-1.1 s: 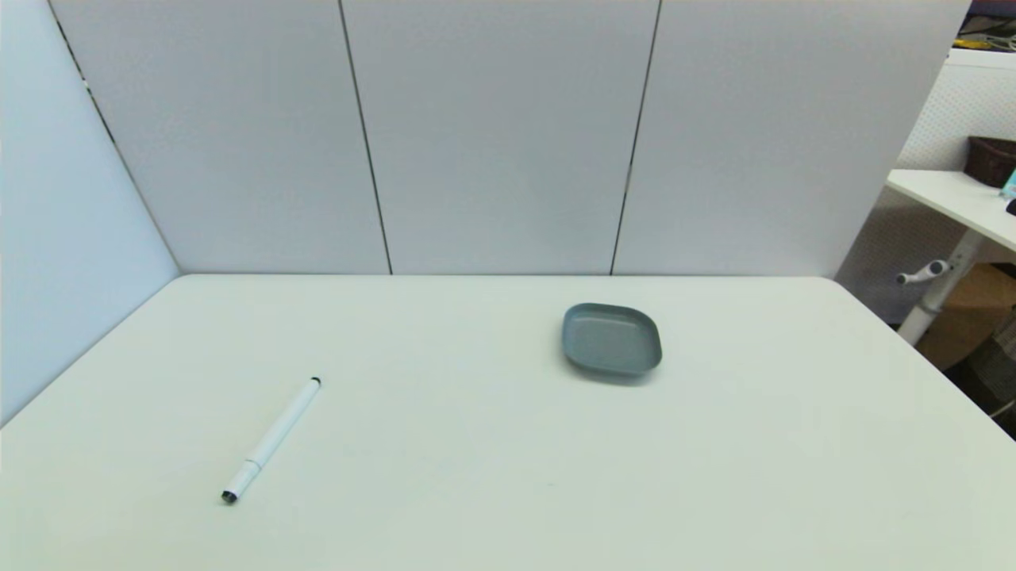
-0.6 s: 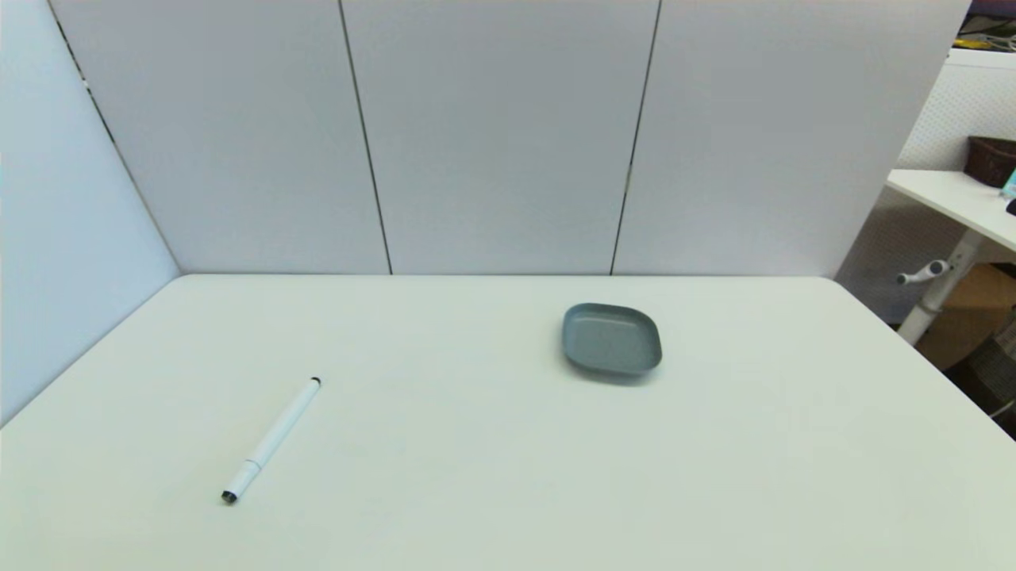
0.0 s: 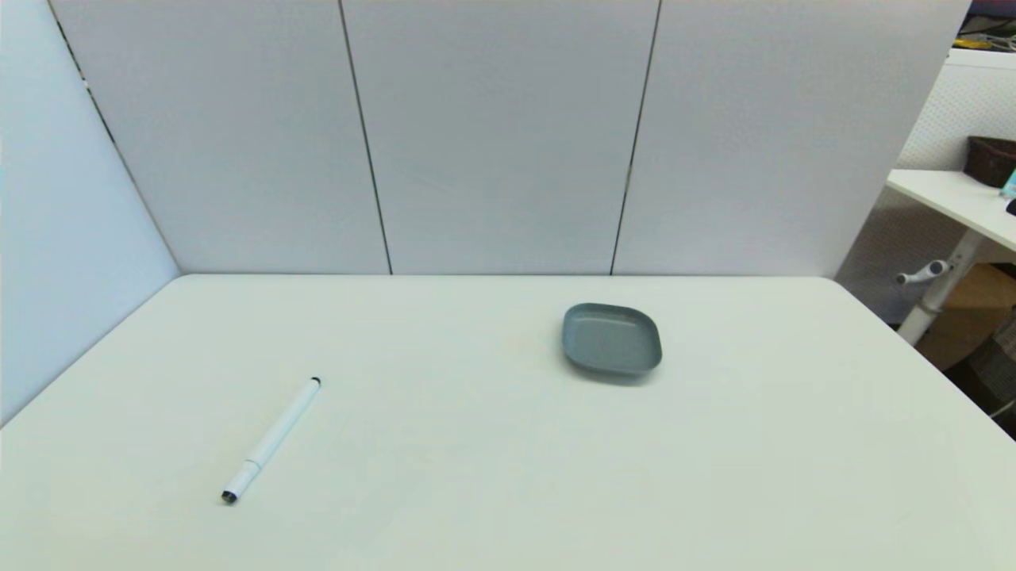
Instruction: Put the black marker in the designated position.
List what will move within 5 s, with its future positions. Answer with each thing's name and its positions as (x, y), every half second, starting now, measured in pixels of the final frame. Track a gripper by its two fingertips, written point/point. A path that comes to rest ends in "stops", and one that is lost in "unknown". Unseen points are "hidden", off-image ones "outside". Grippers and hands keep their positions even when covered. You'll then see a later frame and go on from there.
white marker with black ends: (273, 439) (273, 439) (273, 439) (273, 439) (273, 439) (273, 439) (273, 440) (275, 441) (276, 442) (340, 407) (426, 359)
robot's left gripper: outside outside/(60, 549) (54, 291)/(162, 333) (200, 396)/(272, 434) (219, 433)/(290, 466) (227, 425)/(299, 453) (236, 425)/(306, 453) (246, 431)/(301, 452) (271, 444)/(277, 447) (290, 400)/(298, 403) (411, 296)/(418, 298)

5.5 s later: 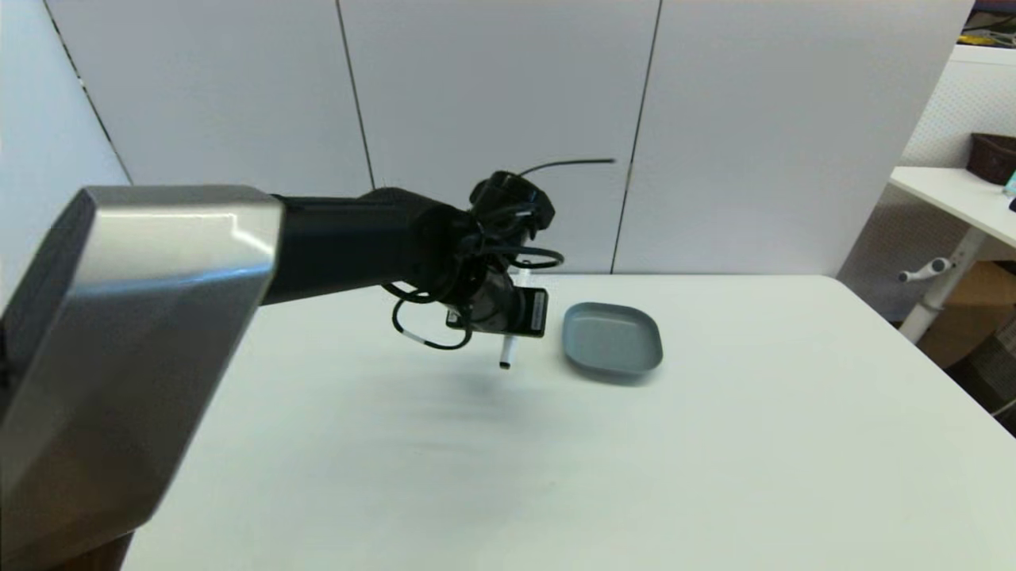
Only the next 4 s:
white marker with black ends: (518, 308) (510, 340) stops
robot's left gripper: (515, 318)/(522, 319) (505, 343)/(512, 344) (490, 337)/(526, 344) (404, 214)/(473, 224) (52, 236)/(157, 272) outside outside stops

